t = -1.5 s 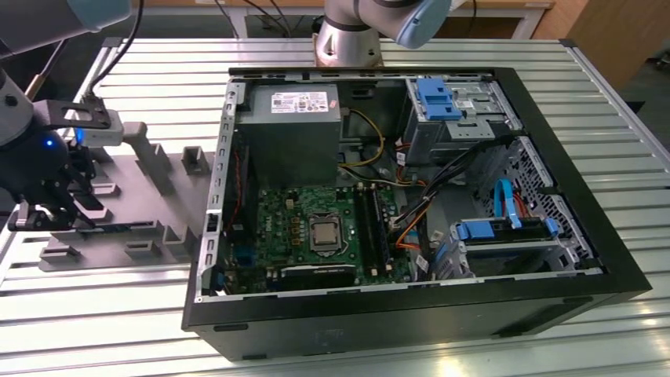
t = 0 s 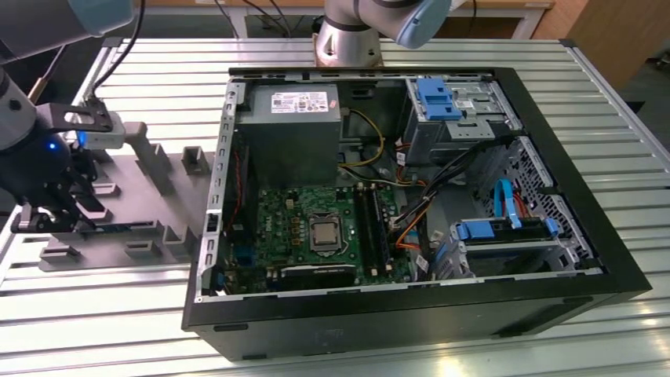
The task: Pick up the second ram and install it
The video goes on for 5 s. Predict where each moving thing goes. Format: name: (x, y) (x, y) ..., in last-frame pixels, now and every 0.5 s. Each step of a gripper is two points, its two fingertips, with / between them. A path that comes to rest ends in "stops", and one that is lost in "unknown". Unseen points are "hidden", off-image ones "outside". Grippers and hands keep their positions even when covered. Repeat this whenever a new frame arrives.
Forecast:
gripper: (100, 224)/(93, 241) (103, 227)/(96, 244) (104, 230)/(98, 247) (104, 236)/(101, 244) (104, 236)/(101, 244) stops

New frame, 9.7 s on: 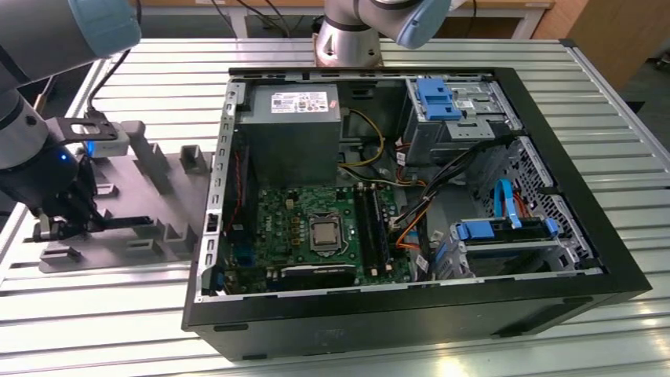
RAM stick: (99, 224) (98, 222) (97, 221) (97, 221) (96, 221) (94, 218) (92, 216) (91, 215) (89, 213) stops
gripper: (101, 238)/(101, 240) (99, 236)/(99, 238) (98, 235)/(98, 238) (98, 235)/(97, 237) (98, 235)/(97, 237) (95, 232)/(95, 235) (92, 229)/(91, 232) (91, 229)/(90, 232) (88, 226)/(88, 229) stops

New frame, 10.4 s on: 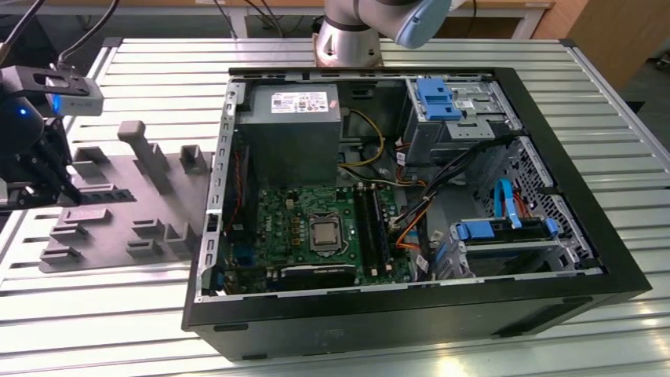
RAM stick: (76, 198) (76, 197) (75, 196) (74, 195) (73, 194) (72, 192) (71, 191) (70, 190) stops
gripper: (76, 214)/(75, 217) (74, 213)/(74, 216) (73, 212)/(72, 215) (72, 211)/(71, 213) (71, 209)/(70, 212) (70, 208)/(69, 211) (69, 207)/(68, 210) (68, 206)/(67, 209) stops

